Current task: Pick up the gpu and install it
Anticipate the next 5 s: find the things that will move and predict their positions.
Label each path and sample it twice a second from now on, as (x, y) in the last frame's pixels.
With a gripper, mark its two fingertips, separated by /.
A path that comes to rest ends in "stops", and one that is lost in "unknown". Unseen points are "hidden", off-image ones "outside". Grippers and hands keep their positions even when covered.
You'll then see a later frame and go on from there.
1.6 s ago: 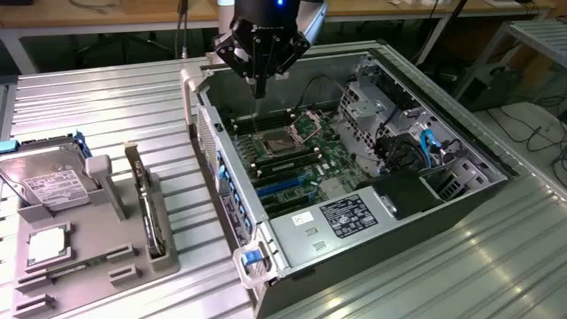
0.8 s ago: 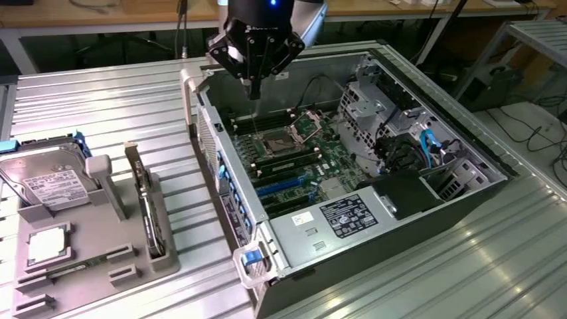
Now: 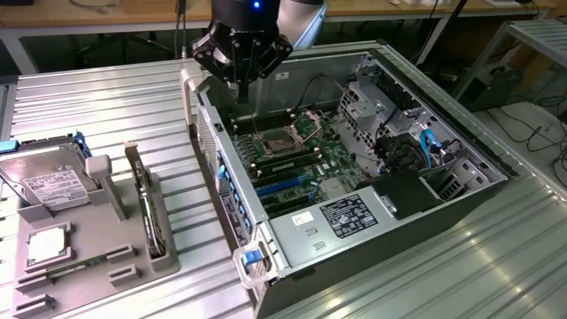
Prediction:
gripper: (242, 100)/(241, 100) (237, 101)/(237, 101) (233, 103)/(232, 103) (229, 104)/(228, 104) (224, 105)/(224, 105) (218, 107)/(218, 107) (216, 108)/(215, 108) (213, 109)/(212, 109) (209, 110)/(209, 110) (206, 111)/(205, 112) (202, 113)/(202, 113)

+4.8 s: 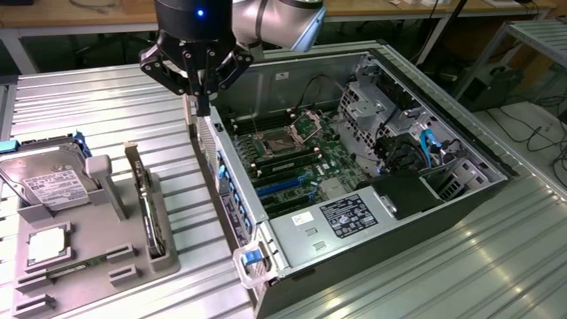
gripper: (204, 112)/(203, 112) (200, 114)/(199, 114) (197, 115)/(196, 115) (193, 116)/(193, 116) (190, 118)/(189, 118) (183, 120)/(182, 120) (175, 123)/(174, 123) (170, 125)/(170, 125) (165, 127)/(165, 127) (162, 128)/(161, 128) (157, 131)/(157, 131)

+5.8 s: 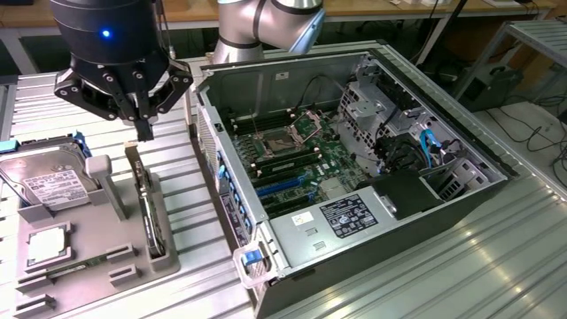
gripper: (147, 136)/(146, 136) (141, 139)/(141, 139) (137, 141)/(136, 141) (130, 144)/(129, 144) (129, 144)/(128, 144) (128, 144)/(128, 144) (135, 143)/(121, 145) (148, 140)/(107, 147) (151, 152)/(110, 160) (153, 159)/(113, 168) (157, 163)/(112, 175)

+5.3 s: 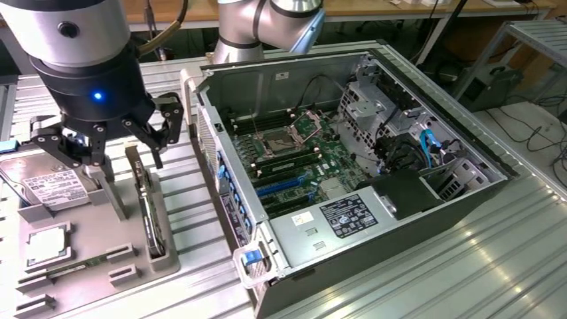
gripper: (157, 165)/(114, 177) (155, 172)/(113, 183) (156, 178)/(115, 189) (158, 184)/(117, 195) (160, 192)/(121, 203) (160, 199)/(122, 209) (162, 205)/(126, 215) (164, 208)/(129, 218) (167, 212)/(132, 222) (168, 216)/(134, 225) (164, 217)/(139, 224)

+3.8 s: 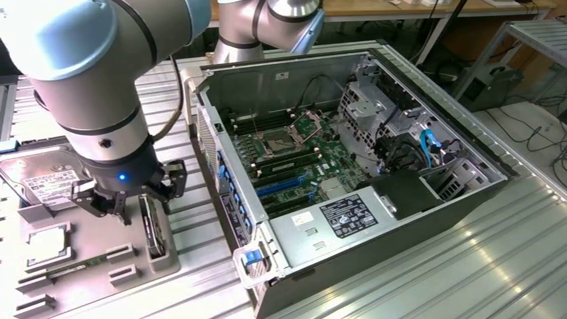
gripper: (166, 211)/(131, 220) (168, 215)/(134, 225) (166, 217)/(137, 224) (163, 217)/(139, 224) (164, 218)/(139, 224) (162, 218)/(143, 223) (160, 219)/(148, 222) (160, 219)/(148, 222) (160, 219)/(148, 222) (159, 215)/(146, 218) (157, 210)/(144, 213)

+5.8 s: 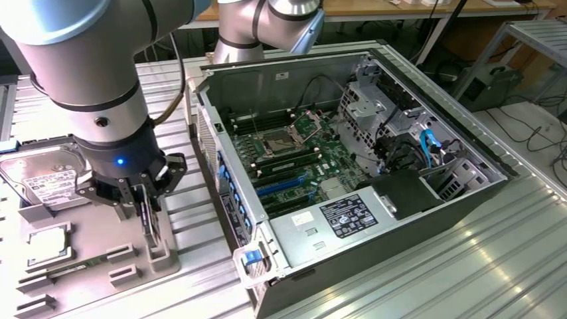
graphics card with metal bracket: (142, 196) (141, 194) (141, 192) (139, 189) (138, 187) (137, 185) (136, 183) (136, 181) (135, 179) stops
gripper: (156, 207)/(143, 211) (155, 204)/(142, 208) (155, 203)/(141, 206) (154, 200)/(140, 204) (153, 198)/(139, 201) (152, 195)/(138, 199) (152, 194)/(138, 197) (151, 192)/(137, 195) (151, 190)/(136, 194) stops

